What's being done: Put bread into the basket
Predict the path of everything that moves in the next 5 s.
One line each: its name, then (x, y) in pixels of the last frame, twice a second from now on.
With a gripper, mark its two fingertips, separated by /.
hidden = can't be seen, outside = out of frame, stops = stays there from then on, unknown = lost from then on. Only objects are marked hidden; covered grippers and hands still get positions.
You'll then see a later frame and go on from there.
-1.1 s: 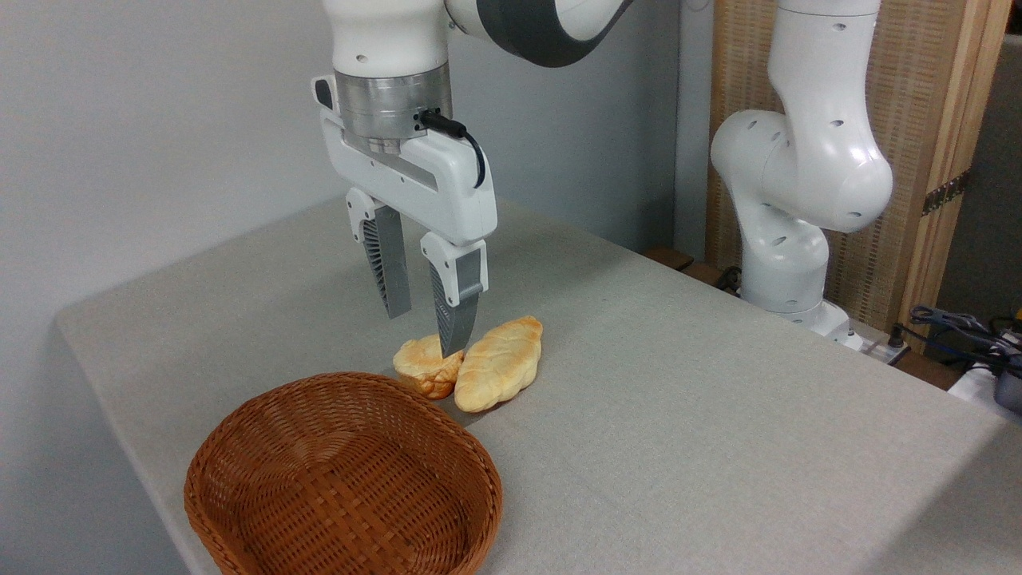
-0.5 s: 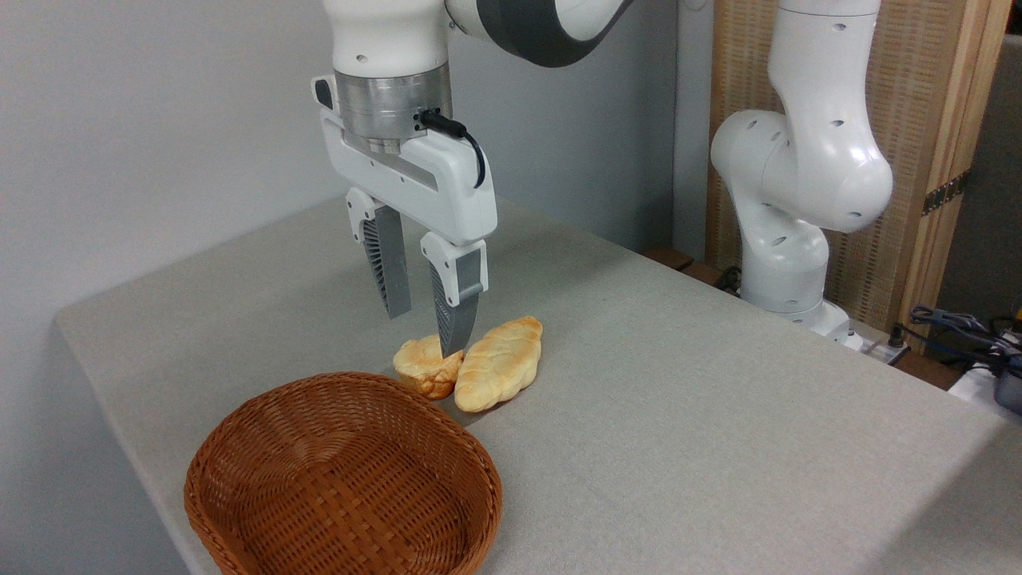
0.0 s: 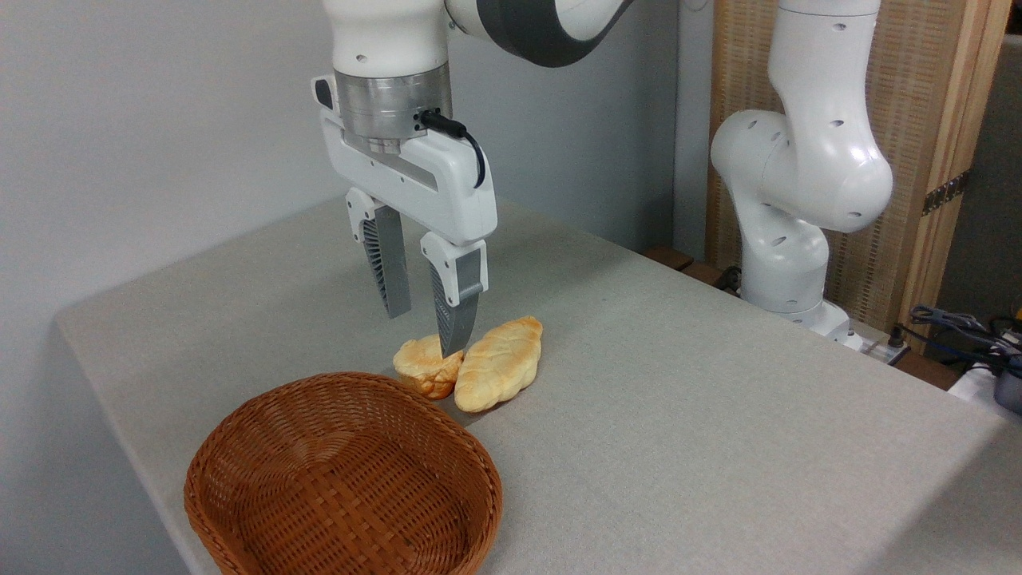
round golden bread roll: (428, 366) (428, 366) (428, 366) (428, 366) (428, 366) (428, 366) (428, 366) (402, 330) (358, 353) (311, 393) (317, 438)
robot gripper: (450, 355)/(398, 315) (449, 351)/(398, 311) (449, 353)/(416, 310) (441, 361)/(430, 320) (433, 378)/(432, 337) (428, 383)/(430, 349) (427, 378)/(428, 355) (402, 340)/(401, 319) (362, 361)/(354, 340) (319, 399)/(303, 379) (326, 405)/(294, 357)

